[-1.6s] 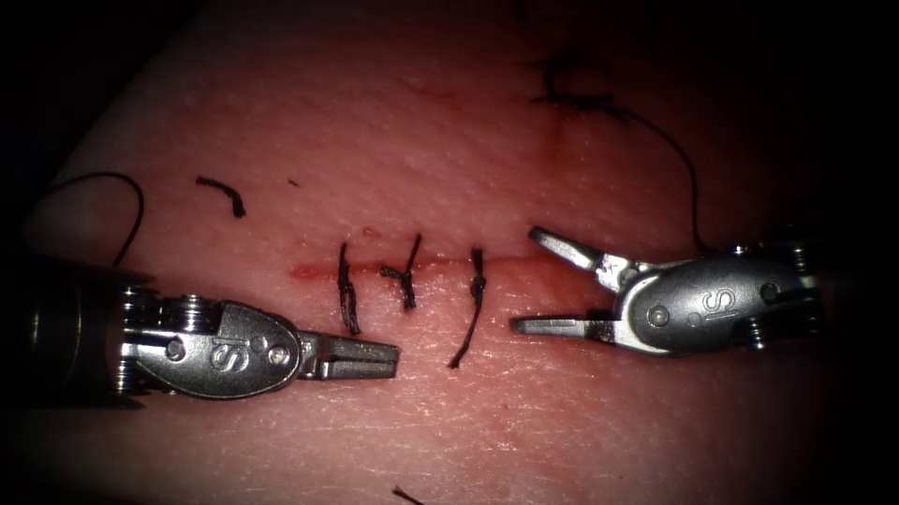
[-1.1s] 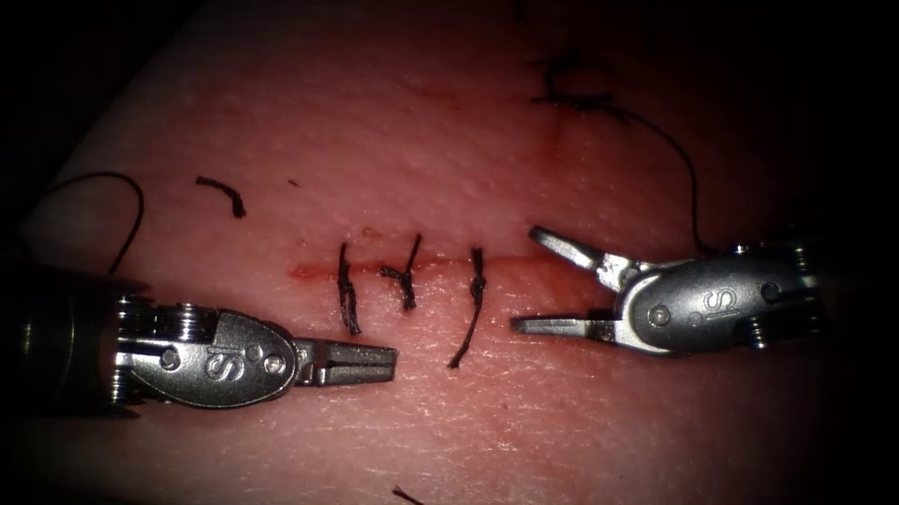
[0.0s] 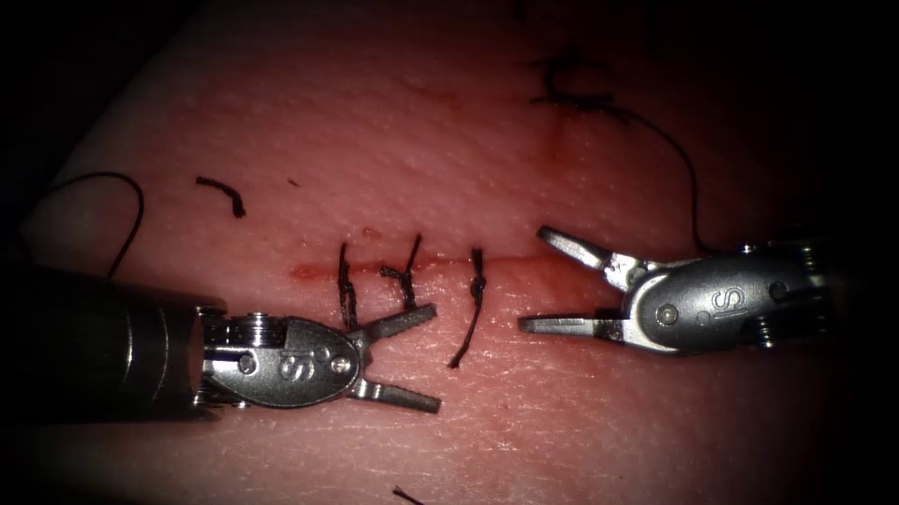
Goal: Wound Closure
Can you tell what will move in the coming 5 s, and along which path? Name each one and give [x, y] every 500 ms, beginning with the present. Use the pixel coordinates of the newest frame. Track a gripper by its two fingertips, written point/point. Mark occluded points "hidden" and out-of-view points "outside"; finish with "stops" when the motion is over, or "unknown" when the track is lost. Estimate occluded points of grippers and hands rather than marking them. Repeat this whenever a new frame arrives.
left gripper: [434, 310]/[438, 407] [452, 321]/[456, 392] [467, 332]/[469, 377] [476, 345]/[476, 362] [479, 341]/[479, 356] [482, 335]/[482, 350] [485, 330]/[485, 346] [485, 332]/[485, 348] [486, 335]/[485, 352] [487, 339]/[484, 356] [483, 345]/[481, 362]
right gripper: [539, 231]/[520, 324] [539, 233]/[518, 326] [538, 235]/[517, 327] [537, 237]/[517, 328] [537, 237]/[515, 328] [508, 251]/[494, 340] [478, 262]/[471, 349] [447, 263]/[448, 347] [417, 265]/[426, 345] [398, 272]/[413, 346] [391, 277]/[406, 342]

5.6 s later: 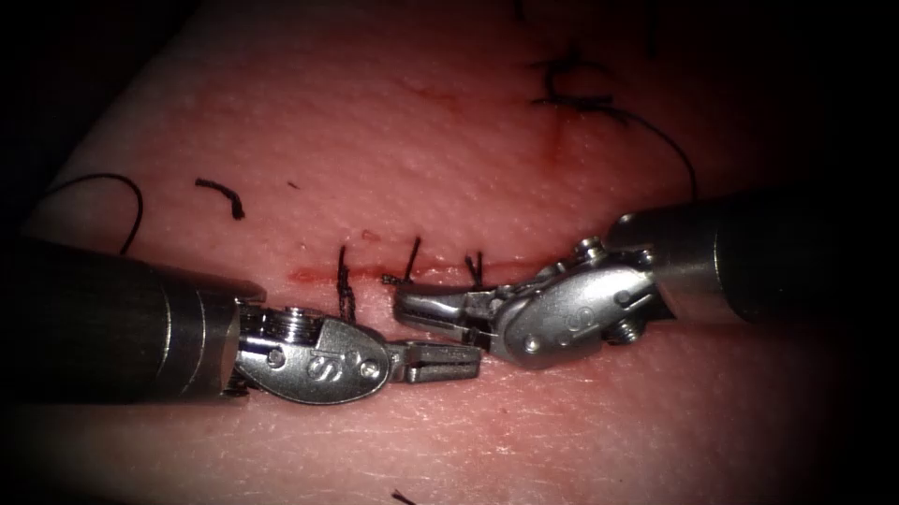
short black suture tail: [471, 359] [467, 364] [471, 366] [531, 380] [634, 413] [668, 444] [657, 442] [671, 436] stops
black suture scrap: [410, 498] [410, 498] [410, 498] [410, 498] [410, 498] hidden hidden [285, 499] [211, 478] [136, 457] hidden
left gripper: [480, 355]/[479, 372] [476, 360]/[474, 377] [480, 366]/[478, 383] [543, 383]/[540, 400] [648, 415]/[644, 431] [675, 438]/[675, 470] [595, 420]/[598, 490] [511, 388]/[517, 476] [429, 337]/[435, 446] [307, 282]/[316, 411] [152, 238]/[167, 371]
right gripper: [396, 297]/[396, 313] [425, 247]/[415, 325] [523, 192]/[503, 277] [653, 139]/[627, 228] [660, 135]/[634, 223] [664, 133]/[636, 220] [664, 133]/[636, 220] [654, 135]/[626, 224] [643, 147]/[613, 238] [633, 166]/[602, 259] [618, 183]/[588, 278]

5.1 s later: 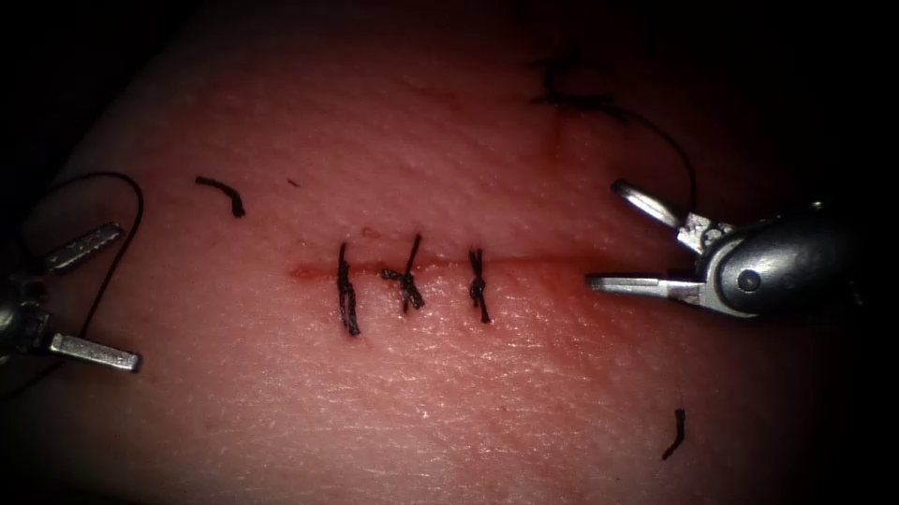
black suture scrap: hidden hidden hidden hidden hidden hidden hidden [118, 401] [306, 284] [372, 265] [272, 364]
curved suture needle: [17, 316] [17, 316] [17, 316] [19, 320] [25, 320] [21, 302] [105, 278] [274, 245] [429, 154] [485, 135] [412, 222]
long black suture thread: [107, 278] [107, 278] [107, 278] [105, 281] [117, 293] [140, 300] [218, 320] [288, 304] [373, 309] [442, 337] [417, 365]
left gripper: [121, 229]/[138, 363] [86, 249]/[108, 354] [52, 269]/[79, 345] [47, 311]/[65, 351] [56, 341]/[59, 356] [22, 304]/[35, 328] [150, 279]/[166, 309] [336, 245]/[351, 278] [505, 149]/[519, 179] [552, 137]/[566, 167] [473, 224]/[485, 254]
right gripper: [615, 187]/[586, 282] [608, 194]/[581, 289] [601, 201]/[576, 296] [596, 206]/[573, 302] [594, 208]/[572, 304] [593, 209]/[572, 304] [593, 209]/[572, 304] [608, 223]/[591, 320] [616, 228]/[600, 324] [622, 237]/[607, 332] [609, 252]/[593, 344]

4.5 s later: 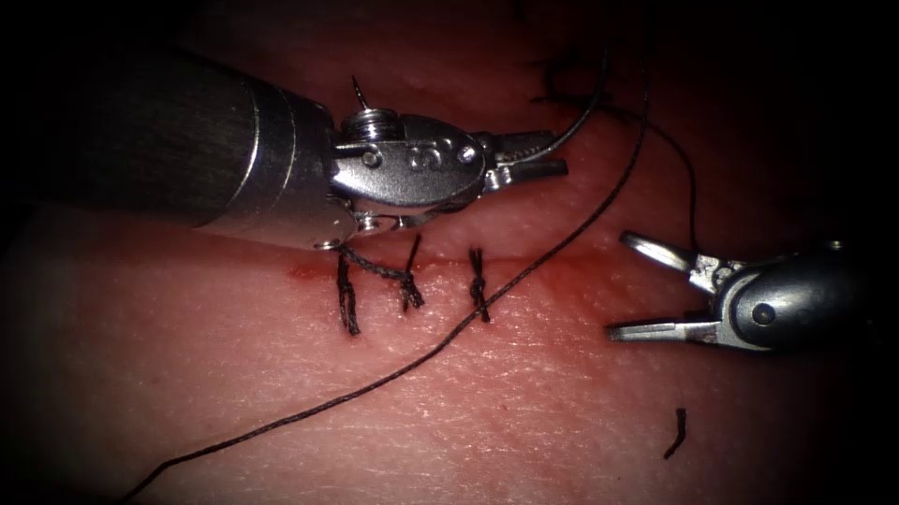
black suture scrap: [372, 265] [272, 364] [214, 421] [216, 418] stops
curved suture needle: [485, 135] [412, 222] [367, 277] [375, 284] [385, 289] [386, 290] [386, 290] [414, 313] [438, 309] [469, 303] [500, 297]
long black suture thread: [442, 337] [417, 365] [404, 382] [410, 381] [416, 380] [417, 380] [419, 380] [409, 362] [407, 353] [407, 369] [407, 384]
left gripper: [552, 137]/[566, 167] [473, 224]/[485, 254] [427, 278]/[438, 308] [437, 282]/[449, 315] [449, 285]/[461, 319] [452, 287]/[463, 321] [455, 289]/[465, 323] [403, 226]/[465, 373] [412, 219]/[457, 351] [380, 205]/[420, 349] [348, 191]/[384, 348]
right gripper: [622, 237]/[607, 332] [609, 252]/[593, 344] [581, 254]/[561, 337] [542, 239]/[516, 311] [518, 234]/[492, 296] [500, 237]/[481, 280] [482, 240]/[471, 265] [499, 236]/[494, 255] [520, 230]/[515, 248] [557, 231]/[554, 252] [595, 231]/[592, 255]

